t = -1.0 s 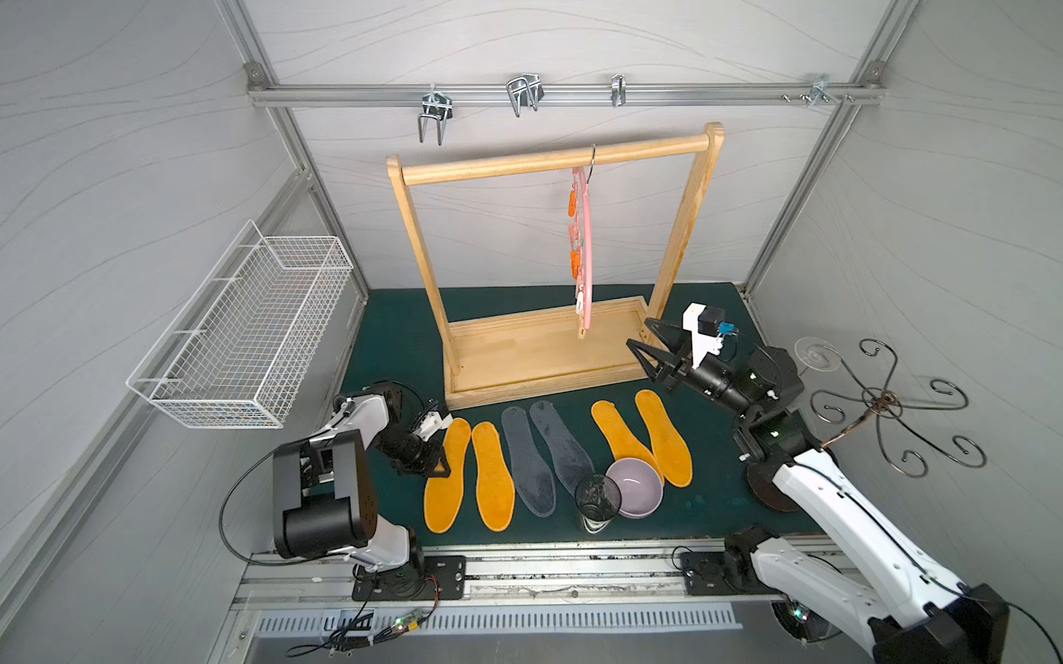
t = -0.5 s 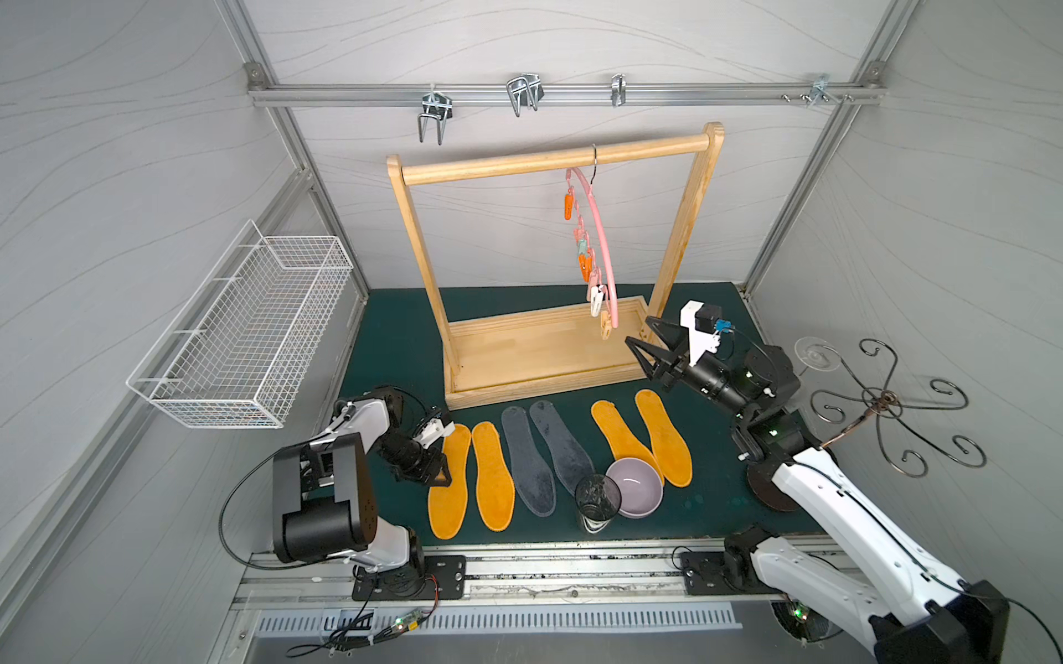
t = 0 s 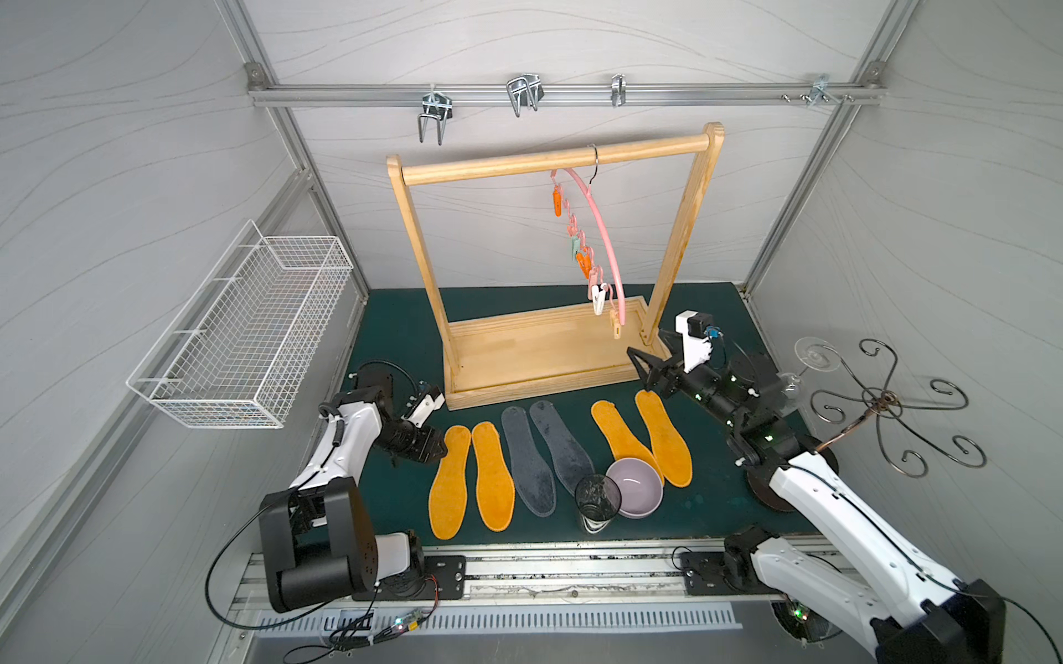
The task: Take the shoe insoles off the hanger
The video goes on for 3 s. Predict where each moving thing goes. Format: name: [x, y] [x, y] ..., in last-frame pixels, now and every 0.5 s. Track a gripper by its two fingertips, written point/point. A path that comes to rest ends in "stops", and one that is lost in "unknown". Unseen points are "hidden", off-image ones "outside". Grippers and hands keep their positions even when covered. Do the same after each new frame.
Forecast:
robot's left gripper: [426, 448]/[445, 453] [418, 409]/[453, 414] [426, 404]/[460, 406] [421, 380]/[459, 381] stops
robot's right gripper: [628, 350]/[658, 334] [654, 371]/[692, 364] [677, 383]/[716, 381] [677, 386]/[715, 386] [677, 379]/[714, 380] [665, 373]/[701, 371] [665, 374]/[701, 372]

